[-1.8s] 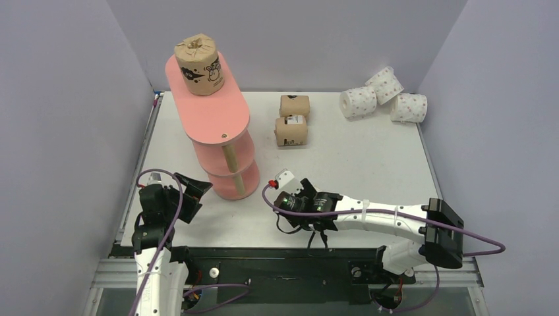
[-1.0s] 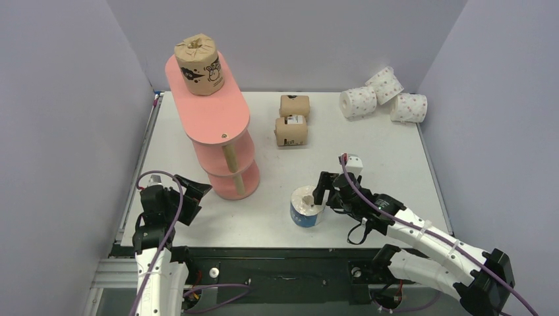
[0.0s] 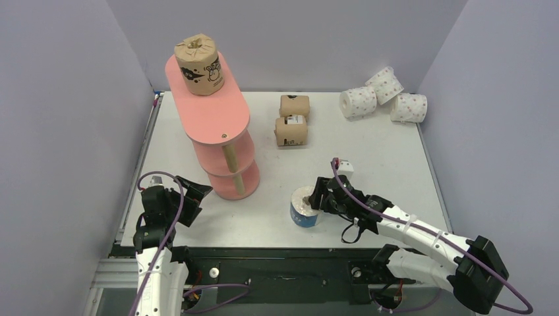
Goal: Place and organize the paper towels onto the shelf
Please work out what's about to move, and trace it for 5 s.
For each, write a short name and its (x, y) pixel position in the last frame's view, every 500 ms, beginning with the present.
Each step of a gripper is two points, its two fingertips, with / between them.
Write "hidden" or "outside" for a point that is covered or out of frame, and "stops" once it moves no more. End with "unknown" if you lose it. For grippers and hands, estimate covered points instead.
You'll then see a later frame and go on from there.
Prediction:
blue-and-white wrapped paper roll: (305, 207) (305, 197) (297, 150) (273, 133) (260, 135) (250, 137) (248, 139) (246, 142) (245, 142) stops
robot's left gripper: (200, 208)/(210, 187) (200, 207)/(210, 187) (197, 200)/(208, 179) (196, 198)/(207, 177) stops
robot's right gripper: (311, 199)/(325, 200) (314, 197)/(326, 197) (305, 141)/(317, 143) (279, 125)/(291, 126) (261, 121)/(274, 121) (253, 128)/(266, 128) (246, 128)/(259, 129) (245, 128)/(262, 129) (244, 129)/(261, 131) (242, 130)/(257, 134) (249, 130)/(263, 135)

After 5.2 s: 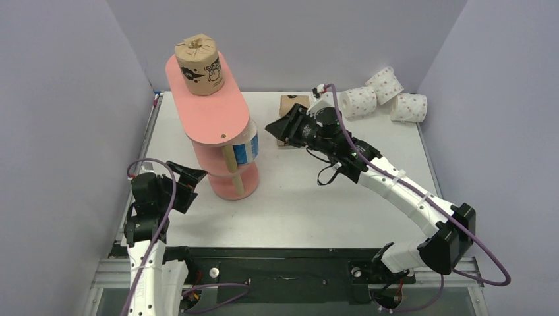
blue-and-white wrapped paper roll: (241, 142) (241, 142) (239, 141) (234, 141) (229, 141) (229, 141) (225, 142) stops
robot's left gripper: (196, 192)/(205, 171) (195, 185)/(202, 165) (195, 182)/(202, 163) (195, 181)/(202, 163) (192, 172)/(197, 153) (190, 162)/(195, 145) (191, 157)/(195, 142) (191, 157)/(194, 143) (177, 137)/(177, 135) (183, 120)/(183, 119) (192, 115)/(192, 114)
robot's right gripper: (268, 127)/(276, 130) (275, 133)/(279, 134) (257, 136)/(261, 137) (248, 143)/(252, 144) (255, 139)/(259, 140) (249, 130)/(253, 131) (244, 137)/(248, 138) (240, 141)/(244, 142) (250, 135)/(254, 136) stops

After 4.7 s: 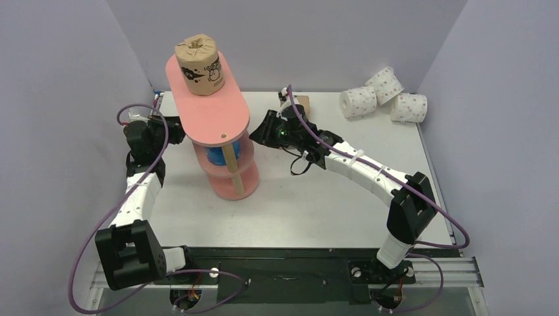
robot's left gripper: (191, 115)/(191, 115) (184, 120)/(184, 119) (192, 151)/(192, 151) (202, 158)/(202, 158) (208, 158)/(209, 158) (195, 160)/(198, 155) (176, 192)/(189, 171) (194, 215)/(205, 193) (200, 217)/(210, 195) stops
robot's right gripper: (251, 136)/(255, 137) (250, 136)/(254, 137) (255, 143)/(259, 144) (255, 143)/(259, 144) (255, 143)/(259, 144) (279, 139)/(284, 140) (312, 148)/(331, 154) (312, 132)/(327, 141) (303, 117)/(315, 126) (291, 125)/(302, 133) (285, 138)/(297, 146)

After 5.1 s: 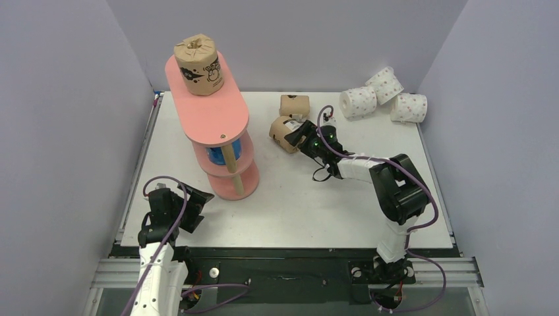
brown wrapped paper roll: (286, 134) (286, 134) (291, 136) (300, 140) (313, 164) (315, 184) (313, 199) stops
robot's right gripper: (286, 137)/(298, 145) (286, 131)/(298, 139) (286, 132)/(295, 139) (294, 136)/(302, 140) (301, 162)/(310, 160) (305, 194)/(313, 188) (301, 203)/(316, 190) (309, 182)/(331, 175) (332, 181)/(348, 188) (327, 181)/(341, 187) (324, 184)/(337, 189)

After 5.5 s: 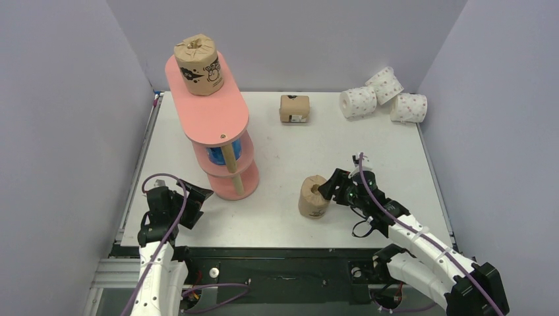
brown wrapped paper roll: (314, 196) (314, 196) (314, 196) (313, 159) (292, 113) (254, 87) (240, 89) (227, 91) (223, 95) (221, 99) (220, 99)
robot's left gripper: (202, 211)/(211, 191) (202, 211)/(211, 191) (202, 211)/(211, 191) (202, 210)/(211, 190) (200, 200)/(208, 180) stops
robot's right gripper: (320, 188)/(333, 191) (320, 189)/(332, 192) (320, 190)/(328, 192) (328, 160)/(336, 161) (302, 107)/(311, 107) (257, 78)/(267, 78) (241, 85)/(251, 85) (233, 85)/(243, 85) (230, 86)/(240, 86) (223, 83)/(240, 84) (234, 97)/(253, 93)

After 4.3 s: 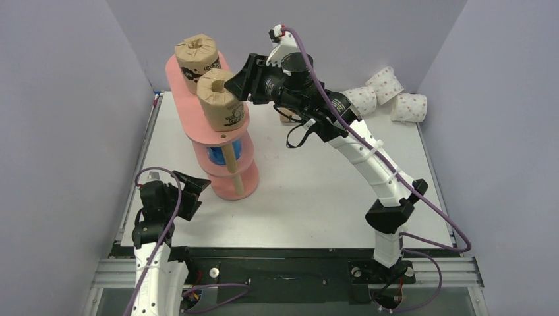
brown wrapped paper roll: (221, 100) (220, 99) (220, 99) (220, 99) (218, 98) (216, 93) (212, 88) (205, 85) (203, 81) stops
brown wrapped paper roll: (199, 65) (199, 65) (199, 65) (199, 65) (199, 65) (199, 65) (197, 63) (194, 60) (193, 57) stops
robot's right gripper: (226, 84)/(239, 85) (224, 87)/(244, 87) (247, 111)/(271, 98) (234, 122)/(256, 107) (224, 114)/(247, 98) (215, 113)/(239, 98) (210, 109)/(234, 94) (203, 106)/(227, 91) (202, 102)/(226, 89) stops

